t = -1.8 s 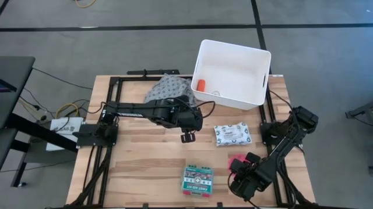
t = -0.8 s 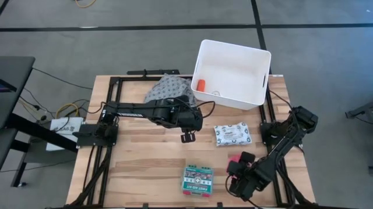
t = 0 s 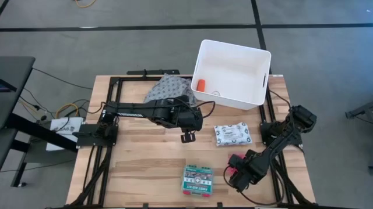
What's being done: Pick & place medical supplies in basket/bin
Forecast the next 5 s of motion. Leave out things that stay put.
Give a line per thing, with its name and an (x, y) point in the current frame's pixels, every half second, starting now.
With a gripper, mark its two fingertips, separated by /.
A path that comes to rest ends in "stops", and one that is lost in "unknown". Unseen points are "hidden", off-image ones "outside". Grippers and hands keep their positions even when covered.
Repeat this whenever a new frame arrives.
pink round scalloped item: (237, 164) (237, 164) (237, 164) (237, 164) (237, 164) (237, 164) (236, 164) (236, 163) (234, 164) (225, 161) (222, 138)
robot's right gripper: (239, 174)/(243, 168) (236, 176)/(240, 168) (235, 178)/(239, 169) (236, 176)/(241, 167) (234, 177)/(239, 168) (236, 176)/(241, 167) (234, 175)/(240, 166) (236, 177)/(241, 168) (236, 176)/(240, 168) (216, 180)/(219, 172) (214, 148)/(218, 139)

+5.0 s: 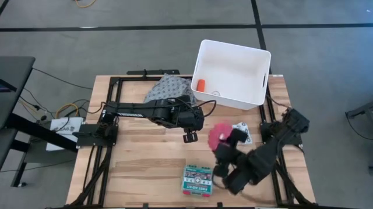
pink round scalloped item: (222, 138) (240, 84) (251, 76) (238, 76) (237, 78) (233, 88) (232, 88) (229, 92) (227, 96) (224, 99) (224, 99)
white plastic bin: (231, 74) (231, 74) (231, 74) (233, 73) (236, 71) (232, 80) (232, 81) (232, 82) stops
robot's right gripper: (214, 148)/(218, 139) (228, 95)/(236, 87) (239, 84)/(247, 79) (227, 86)/(234, 81) (228, 86)/(234, 81) (227, 94)/(233, 88) (226, 93)/(232, 87) (227, 91)/(235, 84) (220, 93)/(230, 83) (228, 92)/(238, 79) (230, 145)/(234, 129)

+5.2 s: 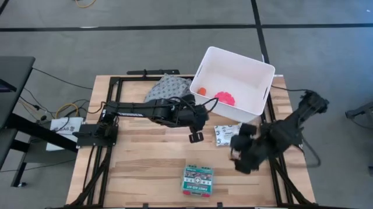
teal first aid kit: (198, 181) (198, 181) (198, 181) (198, 178) (198, 174) (199, 170) (198, 167) (198, 165) stops
robot's left gripper: (202, 115)/(204, 121) (196, 138)/(197, 145) (196, 179)/(196, 185) (199, 193)/(198, 200) (198, 193)/(197, 199) (197, 182)/(196, 188) (198, 171)/(198, 177) (192, 174)/(190, 180) (186, 171)/(185, 176) (188, 171)/(187, 177) (189, 173)/(186, 179)
robot's right gripper: (230, 159)/(233, 141) (229, 164)/(235, 148) (235, 171)/(239, 153) (234, 168)/(237, 150) (233, 168)/(236, 150) (233, 168)/(236, 150) (233, 168)/(236, 150) (231, 173)/(234, 154) (235, 182)/(237, 163) (238, 186)/(239, 166) (238, 186)/(239, 166)

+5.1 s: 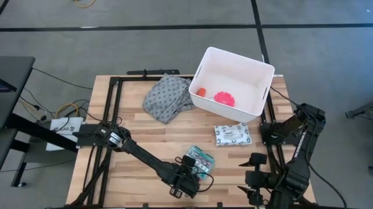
teal first aid kit: (197, 163) (196, 162) (197, 160) (208, 143) (228, 82) (219, 51) (221, 67) (219, 71) (219, 82) (220, 88) (221, 88)
robot's left gripper: (189, 173)/(186, 178) (189, 173)/(186, 179) (189, 170)/(188, 172) (201, 156)/(201, 156) (226, 99)/(226, 99) (225, 66)/(225, 66) (224, 78)/(225, 78) (223, 80)/(226, 82) (219, 84)/(222, 87) (226, 86)/(228, 88) (241, 74)/(241, 77)

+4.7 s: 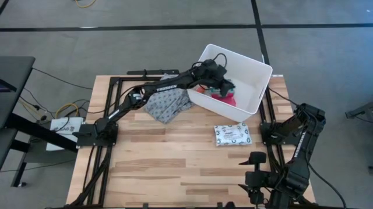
robot's left gripper: (233, 85)/(234, 87) (241, 76)/(239, 79) (218, 107)/(217, 112) (195, 123)/(195, 128) (184, 132)/(185, 137) (210, 153)/(210, 157) (215, 145)/(216, 150) (218, 141)/(219, 147) (217, 143)/(218, 149) (217, 137)/(219, 142) (219, 137)/(221, 142)
robot's right gripper: (239, 184)/(239, 164) (238, 186)/(239, 166) (236, 196)/(235, 175) (235, 196)/(235, 175) (237, 198)/(237, 178) (236, 197)/(236, 177) stops

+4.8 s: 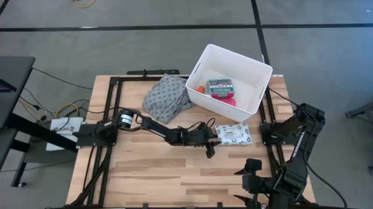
white patterned wipes packet: (233, 134) (233, 134) (233, 134) (233, 134) (238, 133) (240, 132) (241, 132) (241, 132) (241, 133) (236, 136) (230, 140)
robot's left gripper: (219, 137)/(221, 142) (218, 137)/(220, 142) (219, 137)/(221, 141) (219, 135)/(221, 139) (222, 137)/(224, 141) (228, 138)/(231, 142) (228, 135)/(231, 140) (229, 136)/(231, 139) (231, 141)/(231, 141) (232, 140)/(232, 140) (226, 144)/(226, 144)

